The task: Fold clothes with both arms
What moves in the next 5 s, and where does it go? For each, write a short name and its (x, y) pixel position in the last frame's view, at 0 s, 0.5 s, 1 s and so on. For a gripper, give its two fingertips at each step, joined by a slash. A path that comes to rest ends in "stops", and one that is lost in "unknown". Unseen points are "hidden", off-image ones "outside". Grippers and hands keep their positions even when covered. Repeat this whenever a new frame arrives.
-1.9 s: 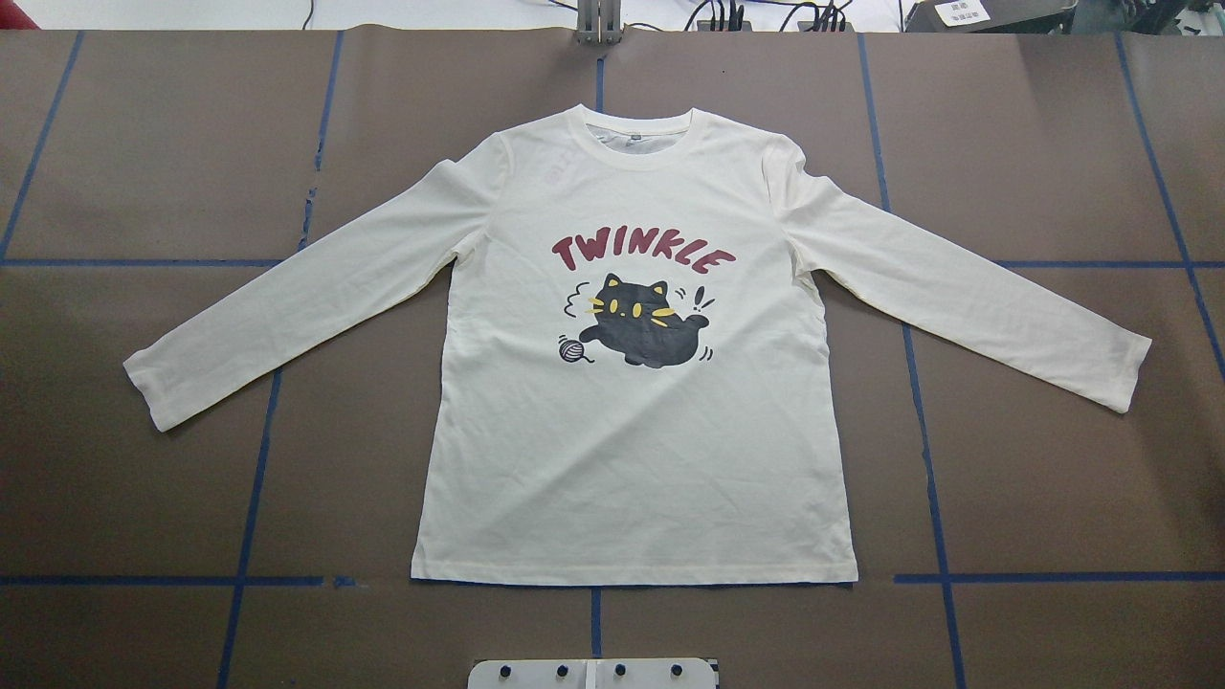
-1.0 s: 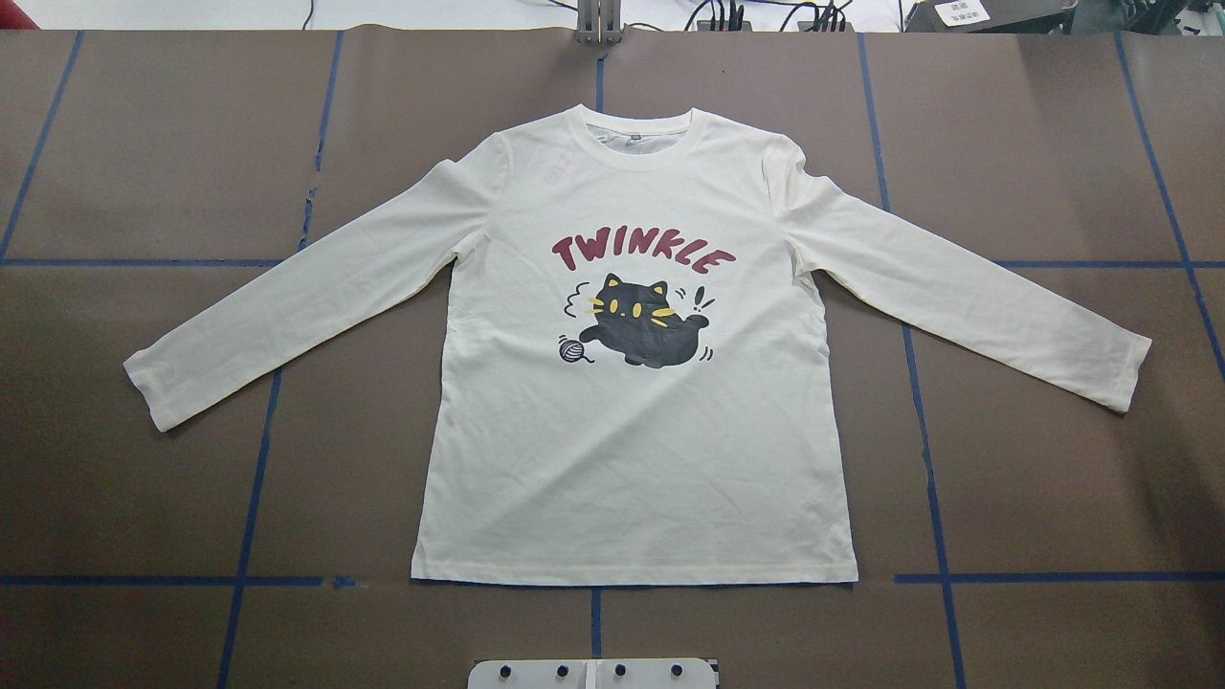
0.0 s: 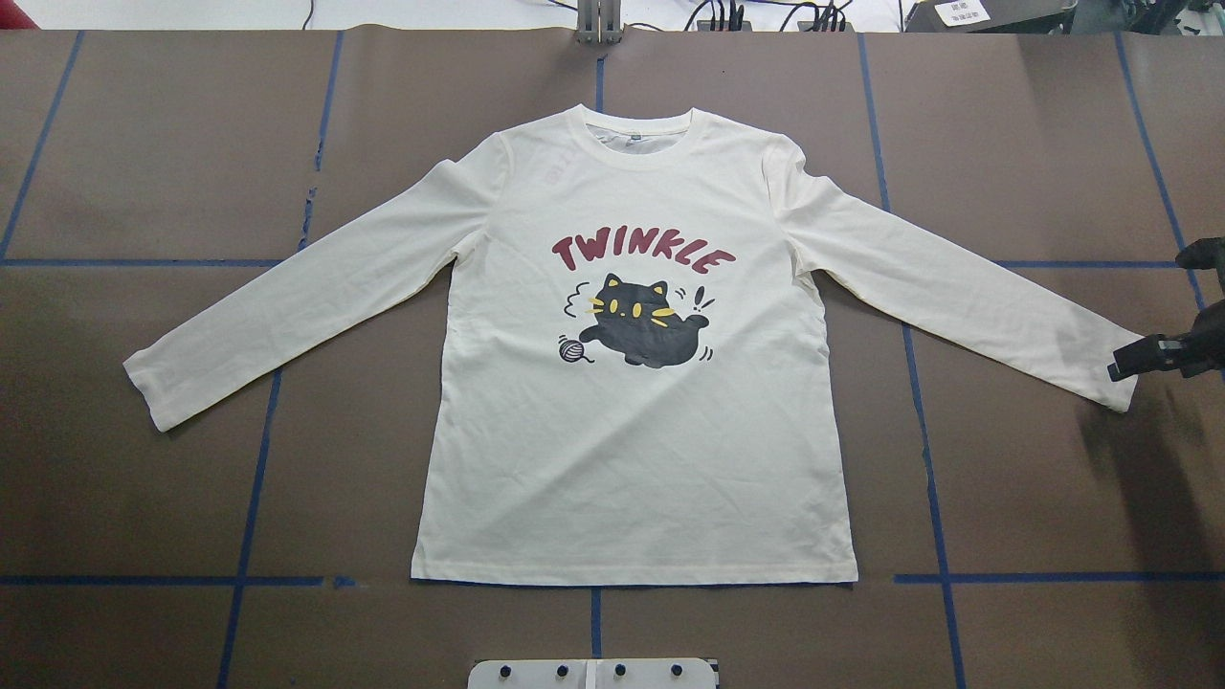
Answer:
white long-sleeve shirt: (636, 344) (636, 344) (635, 344) (634, 344) (627, 343) (610, 346) (593, 350) stops
robot's right gripper: (1118, 376)/(1184, 372) (1105, 383)/(1169, 378) (1111, 382)/(1138, 380) (1109, 364)/(1111, 364) (1024, 273)/(1026, 273) (812, 142)/(814, 142) (573, 147)/(575, 147) (492, 212)/(494, 212) (457, 254)/(479, 251) (449, 257)/(519, 250) (581, 186)/(655, 182)

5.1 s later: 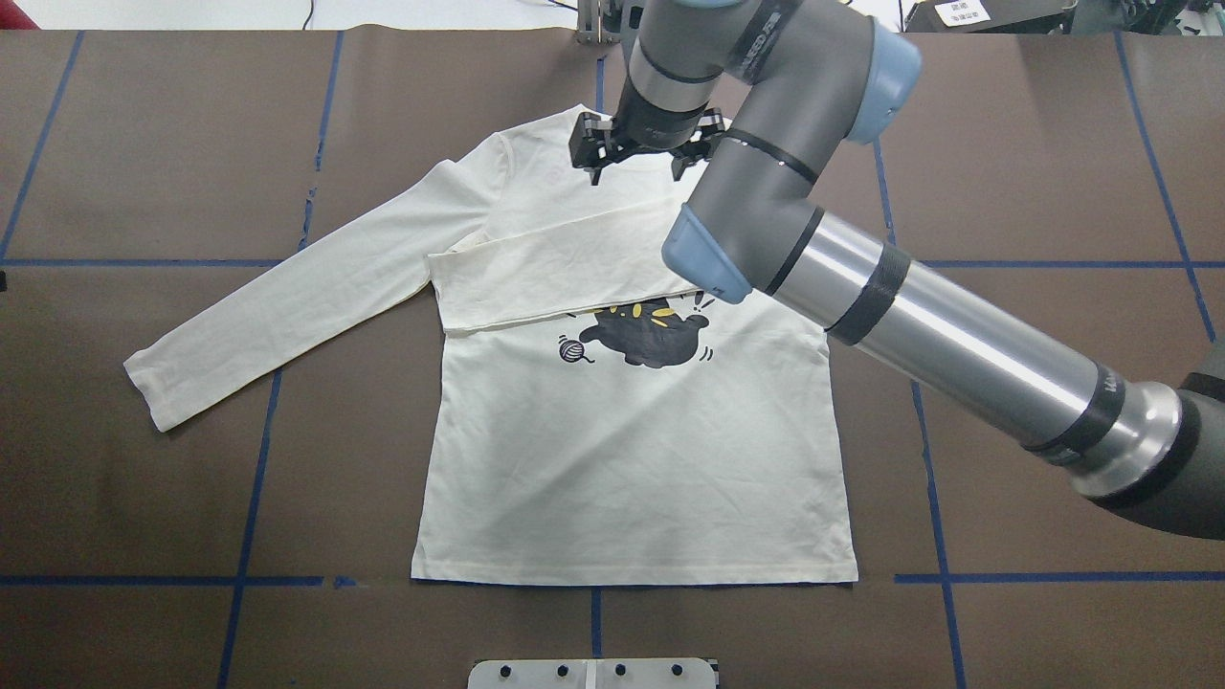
white long-sleeve shirt: (591, 350) (591, 350) (591, 350) (591, 350) (591, 350) (592, 350) (593, 350) (595, 350) (602, 349) (613, 351) (624, 354)
robot's left gripper: outside/(4, 286) (92, 406)/(163, 376) (126, 416)/(192, 387) (116, 416)/(180, 390) (121, 414)/(176, 393) (137, 408)/(170, 395) (153, 400)/(172, 392) (167, 383)/(169, 383) (209, 296)/(211, 296) (391, 180)/(392, 179) (597, 165)/(599, 164)
robot's right gripper: (602, 179)/(677, 175) (776, 140)/(847, 129) (833, 138)/(901, 127) (830, 139)/(898, 128) (827, 140)/(895, 129) (827, 141)/(895, 130) (829, 142)/(897, 131) (840, 146)/(908, 136) (946, 181)/(1016, 175) (1015, 222)/(1087, 221) (1019, 225)/(1091, 224)

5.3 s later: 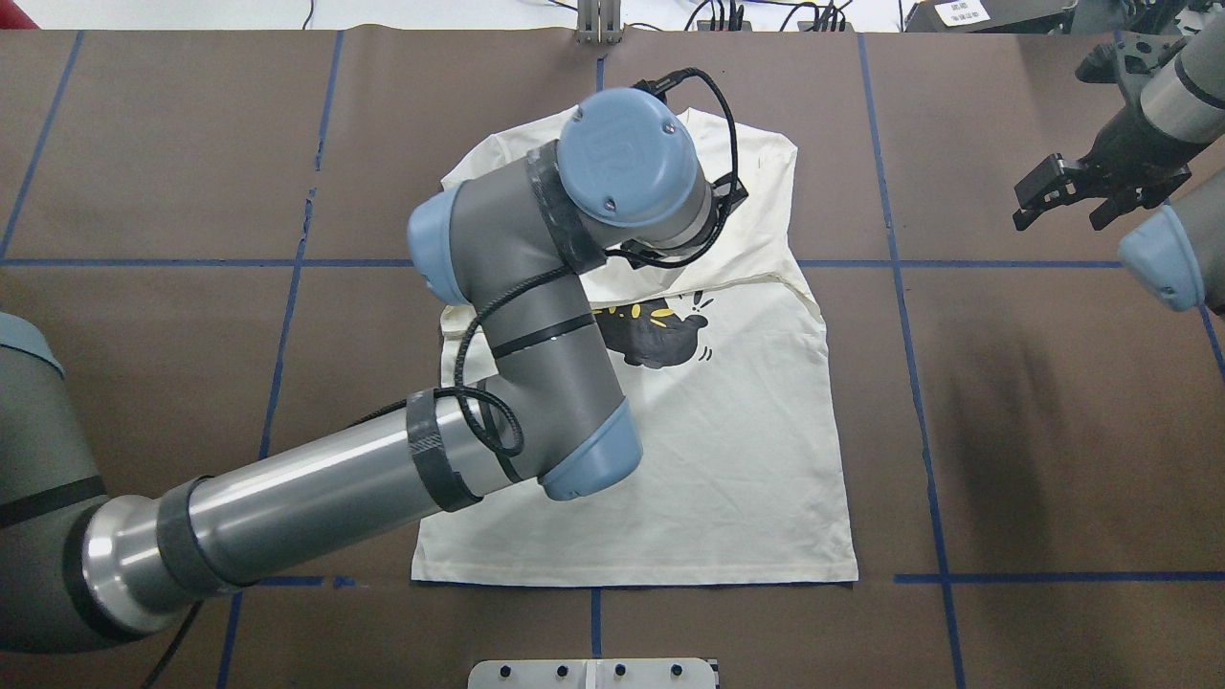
robot's left gripper: (694, 235)/(695, 234) (758, 281)/(760, 279) (776, 301)/(816, 278) (704, 313)/(773, 282) (527, 323)/(602, 314) (363, 354)/(442, 361) (344, 364)/(425, 371) (349, 367)/(429, 373) stops
robot's right gripper: (1019, 225)/(1091, 224) (1021, 228)/(1093, 228) (1018, 226)/(1090, 225) (977, 234)/(1050, 236) (865, 294)/(937, 302) (813, 416)/(886, 425) (782, 532)/(857, 541) (796, 549)/(871, 558) (814, 556)/(888, 563) (823, 562)/(874, 568) (840, 572)/(842, 572)

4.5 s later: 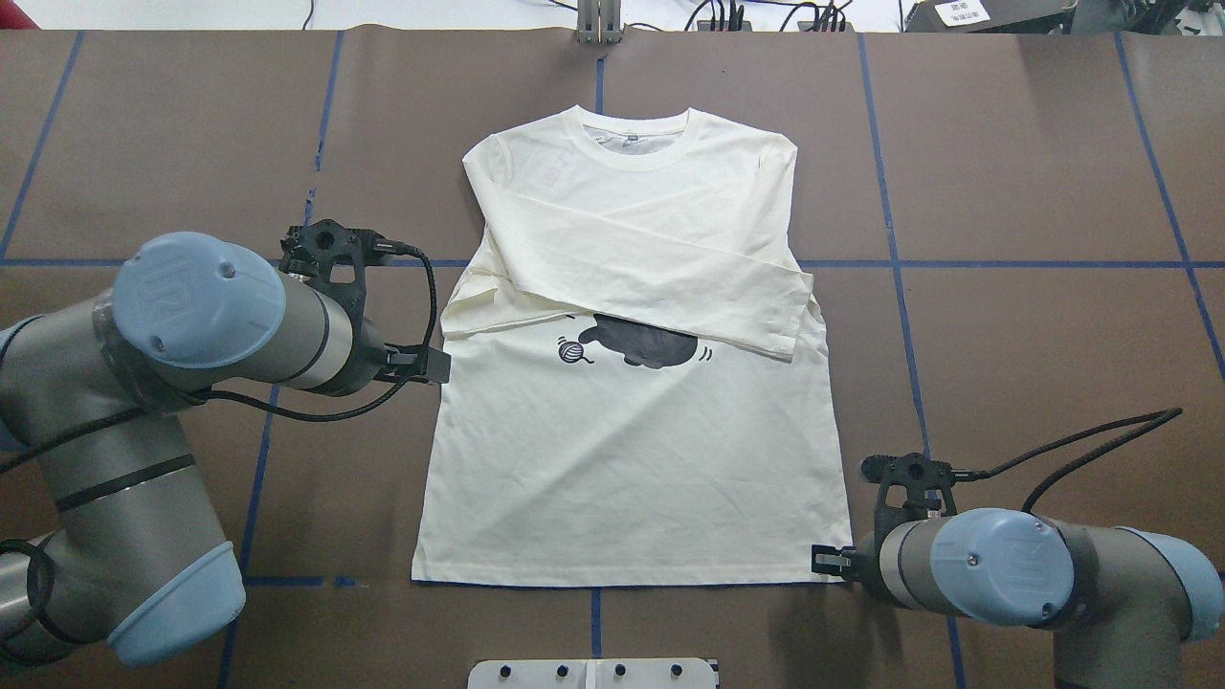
white long-sleeve shirt: (636, 356) (636, 356) (636, 356) (636, 356) (636, 356) (636, 356) (636, 356) (636, 356) (632, 363) (627, 393) (631, 449)
robot's left gripper: (352, 369)/(432, 374) (355, 368)/(436, 373) (348, 392)/(427, 388) (366, 522)/(441, 501) (397, 570)/(460, 551) (405, 570)/(458, 555) (410, 567)/(444, 557) (419, 565)/(431, 561) (425, 565)/(426, 565) (419, 624)/(420, 624) outside
robot's right gripper: (823, 563)/(874, 568) (840, 572)/(842, 572) (831, 563)/(833, 564) (823, 547)/(824, 547) (823, 540)/(824, 541) (821, 539)/(823, 540) (821, 538)/(823, 538) (822, 537)/(824, 537) (826, 538)/(827, 538) (854, 567)/(856, 567) (922, 627)/(924, 627)

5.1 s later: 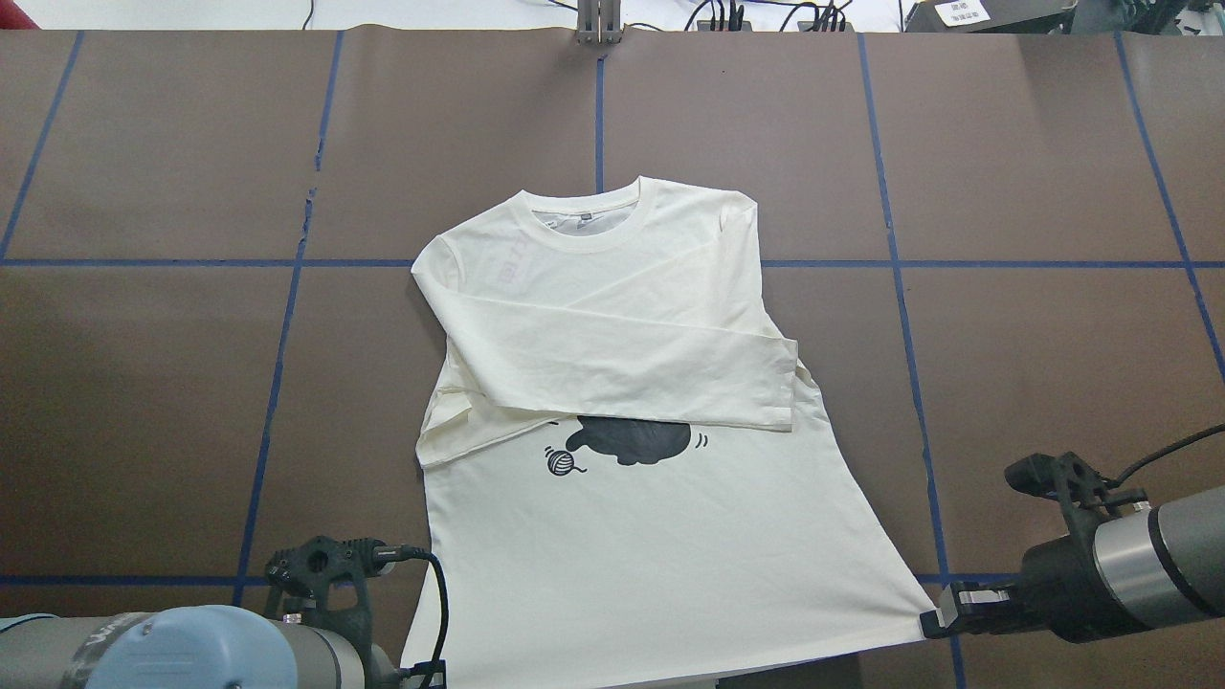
white long-sleeve shirt: (632, 455) (625, 422) (616, 387) (606, 351) (600, 329) (598, 317) (599, 308) stops
robot's left gripper: outside (395, 601)/(396, 601) (383, 487)/(384, 487) (373, 389)/(375, 389) (375, 326)/(376, 326) (366, 267)/(367, 266) (385, 244)/(387, 244) (390, 242)/(391, 242) (397, 237)/(398, 237) (400, 235)/(405, 233) (376, 222)/(421, 210)
robot's right gripper: (923, 626)/(925, 626) (889, 552)/(891, 553) (801, 366)/(802, 367) (755, 229)/(756, 230) (771, 202)/(773, 203) (758, 169)/(760, 170) (749, 156)/(750, 156) (764, 166)/(766, 166) (762, 175)/(763, 175) (751, 182)/(758, 185) (744, 168)/(791, 179)

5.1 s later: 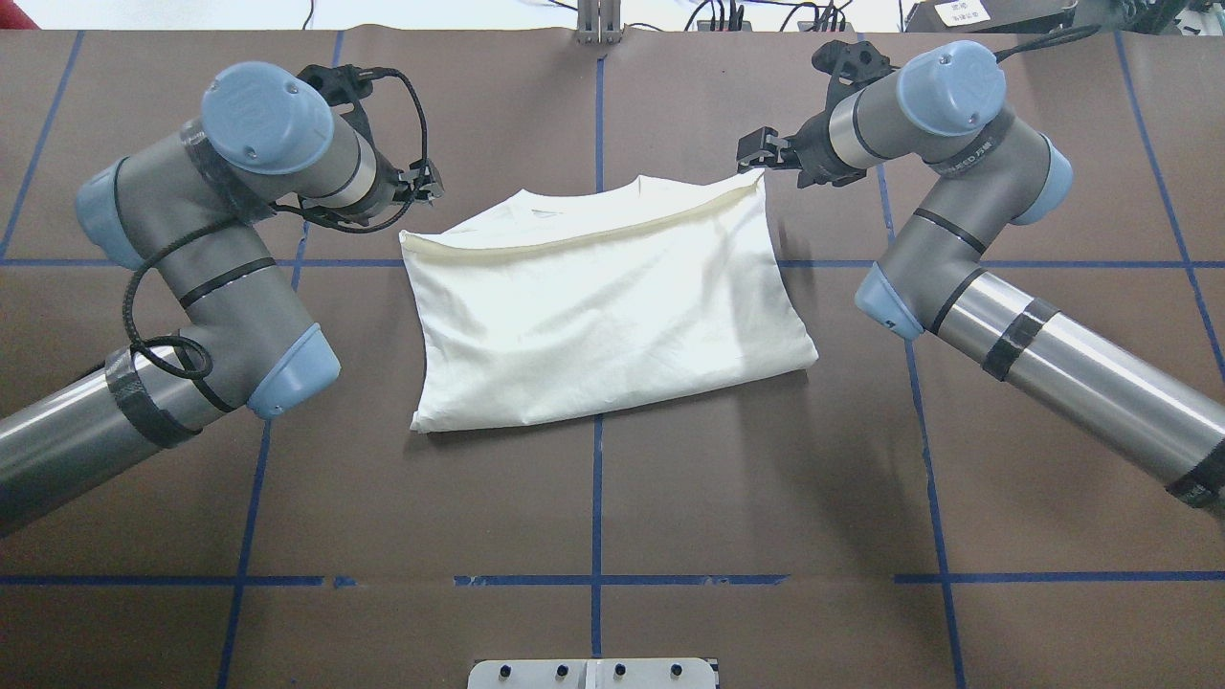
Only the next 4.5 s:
robot's right gripper: (744, 171)/(795, 183) (755, 263)/(812, 271) (766, 323)/(823, 327) (766, 352)/(814, 354) (806, 387)/(807, 387) (831, 448)/(832, 448) (766, 367)/(807, 368) (763, 327)/(827, 330) (774, 346)/(822, 349) (795, 354)/(796, 354)

